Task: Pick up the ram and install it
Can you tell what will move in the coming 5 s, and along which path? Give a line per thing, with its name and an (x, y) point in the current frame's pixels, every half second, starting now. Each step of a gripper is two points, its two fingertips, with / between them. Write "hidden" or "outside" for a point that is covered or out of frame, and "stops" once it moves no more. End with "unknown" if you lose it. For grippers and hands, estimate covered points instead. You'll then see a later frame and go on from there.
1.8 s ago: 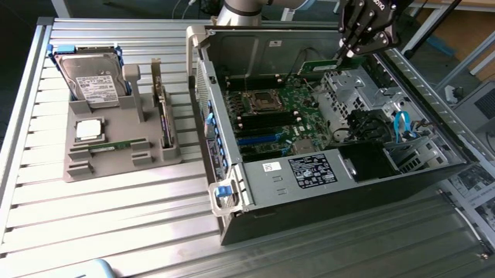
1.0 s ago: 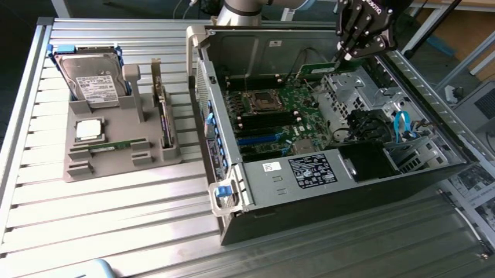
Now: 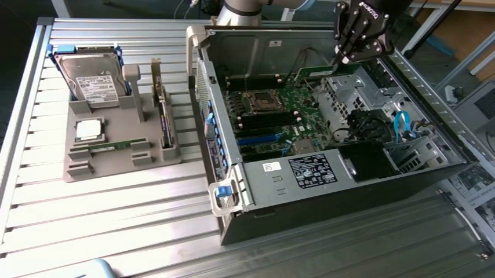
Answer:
green RAM stick: (327, 72) (326, 73) (325, 75) (324, 76) (323, 78) (322, 79) (321, 80) (320, 82) (319, 84) stops
gripper: (336, 67)/(337, 69) (335, 69)/(336, 70) (334, 70)/(335, 72) (333, 72)/(334, 73) (332, 74)/(333, 75) (331, 75)/(332, 76) (330, 77)/(330, 78) (329, 78)/(329, 80) (328, 80)/(328, 81) stops

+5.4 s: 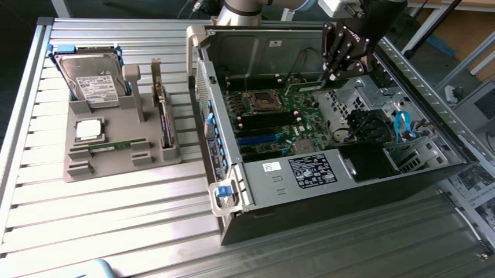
green RAM stick: (316, 87) (314, 89) (313, 90) (312, 91) (311, 92) (310, 93) (309, 94) (308, 95) (307, 96) stops
gripper: (325, 83)/(326, 85) (323, 85)/(324, 86) (322, 86)/(323, 87) (321, 87)/(322, 89) (320, 89)/(321, 90) (319, 90)/(320, 91) (317, 91)/(318, 92) (316, 92)/(317, 93) (315, 93)/(316, 94) stops

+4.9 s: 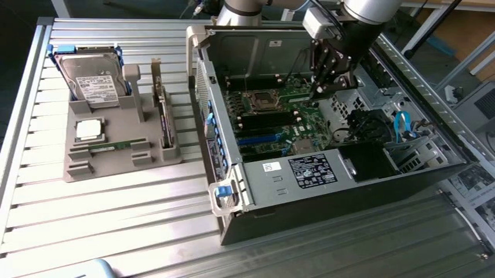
green RAM stick: (305, 98) (304, 99) (304, 100) (303, 101) (302, 102) (302, 103) (301, 104) (301, 105) (300, 106) stops
gripper: (313, 95)/(314, 96) (313, 96)/(314, 97) (312, 97)/(313, 99) (312, 98)/(313, 99) (311, 99)/(312, 100) (311, 100)/(312, 101) (310, 101)/(311, 102) (309, 102)/(310, 104) (309, 104)/(310, 105) stops

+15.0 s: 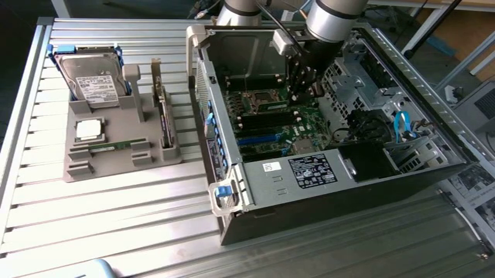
green RAM stick: (282, 105) (281, 106) (280, 108) (280, 111) (278, 112) (276, 113) (273, 115) (272, 116) stops
gripper: (290, 103)/(291, 104) (289, 104)/(290, 106) (288, 106)/(289, 107) (289, 110)/(290, 111) (286, 111)/(287, 112) (284, 112)/(285, 113) (281, 113)/(281, 115) (280, 115)/(281, 116) stops

